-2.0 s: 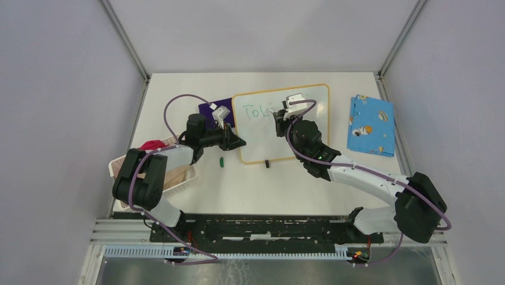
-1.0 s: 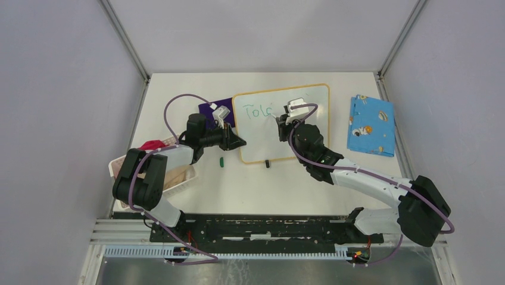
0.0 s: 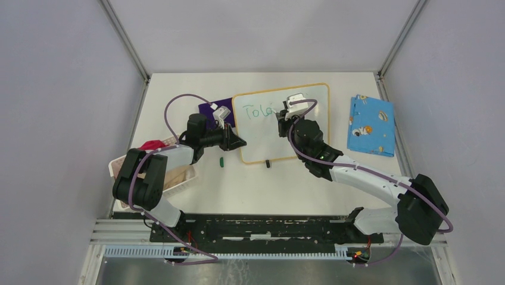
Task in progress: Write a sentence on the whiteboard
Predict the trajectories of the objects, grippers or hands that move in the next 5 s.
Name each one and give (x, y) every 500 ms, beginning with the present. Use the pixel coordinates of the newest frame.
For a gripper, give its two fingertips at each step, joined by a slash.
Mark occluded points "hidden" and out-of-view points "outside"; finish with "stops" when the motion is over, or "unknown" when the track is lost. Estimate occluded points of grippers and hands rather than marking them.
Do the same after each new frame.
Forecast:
white marker with green tip: (278, 114) (279, 118) (281, 117) (279, 114) (280, 115) (282, 117) (284, 114) (284, 114) (284, 123) (275, 129) (280, 122)
robot's right gripper: (279, 112)/(281, 112) (280, 116)/(282, 115) (283, 115)/(285, 114) (281, 113)/(283, 112) (281, 113)/(283, 113) (284, 118)/(286, 118) (285, 110)/(288, 109) (285, 111)/(288, 110) (285, 121)/(287, 120) (276, 128)/(278, 127) (281, 119)/(283, 118)

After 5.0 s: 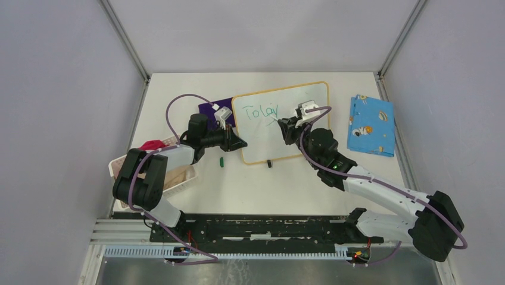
white marker with green tip: (280, 122) (271, 114) (267, 113) (266, 115) (268, 115) (277, 112) (289, 108) (290, 108) stops
robot's right gripper: (280, 119)/(282, 119) (271, 111)/(273, 110) (268, 112)/(270, 111) (267, 114)/(270, 113) (269, 113)/(271, 112) (278, 111)/(280, 110) (292, 105)/(295, 104) (291, 106)/(293, 106) stops

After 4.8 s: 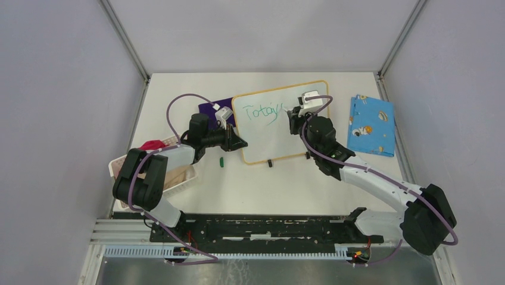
white marker with green tip: (289, 113) (297, 107) (297, 108) (297, 108) (295, 108) (293, 110) (295, 111) (297, 112) (296, 114) (294, 116) (287, 126)
robot's right gripper: (290, 111)/(292, 110) (300, 106)/(302, 105) (300, 105)/(302, 105) (299, 107)/(301, 106) (297, 107)/(299, 106) (294, 108)/(297, 107) (297, 110)/(299, 109) (299, 110)/(301, 110) (298, 112)/(300, 112) (293, 114)/(295, 113) (299, 113)/(301, 112)

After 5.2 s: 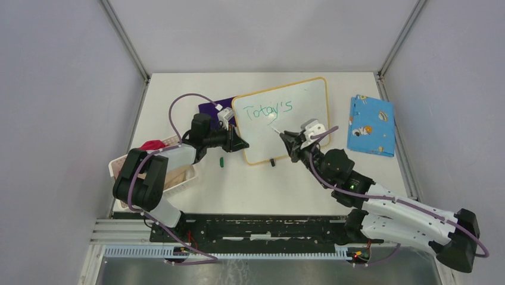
white marker with green tip: (281, 135) (285, 150) (285, 148) (274, 149) (266, 145) (264, 145) (263, 144) (264, 144) (266, 144) stops
robot's right gripper: (283, 132)/(285, 130) (285, 150)/(287, 148) (289, 143)/(291, 142) (273, 147)/(275, 145) (265, 143)/(268, 141) (263, 143)/(265, 142) (263, 142)/(265, 141) (265, 144)/(267, 143) (269, 145)/(271, 144) (269, 140)/(271, 139) (269, 141)/(271, 140)

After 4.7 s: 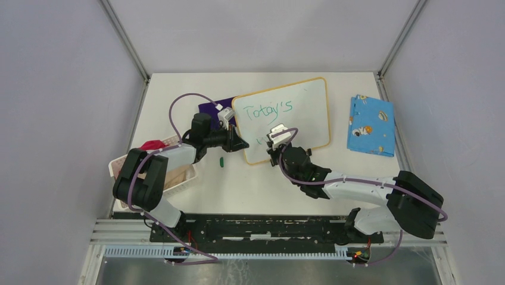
white marker with green tip: (269, 143) (269, 147) (269, 152) (262, 156) (270, 143) (274, 145) (272, 150) (271, 144) stops
robot's right gripper: (269, 141)/(271, 140) (269, 144)/(271, 142) (269, 150)/(271, 149) (262, 156)/(264, 155) (266, 143)/(268, 142) (274, 143)/(276, 142) (271, 148)/(273, 147) (273, 142)/(275, 141) (271, 140)/(273, 139) (271, 141)/(273, 140) (274, 143)/(276, 142)

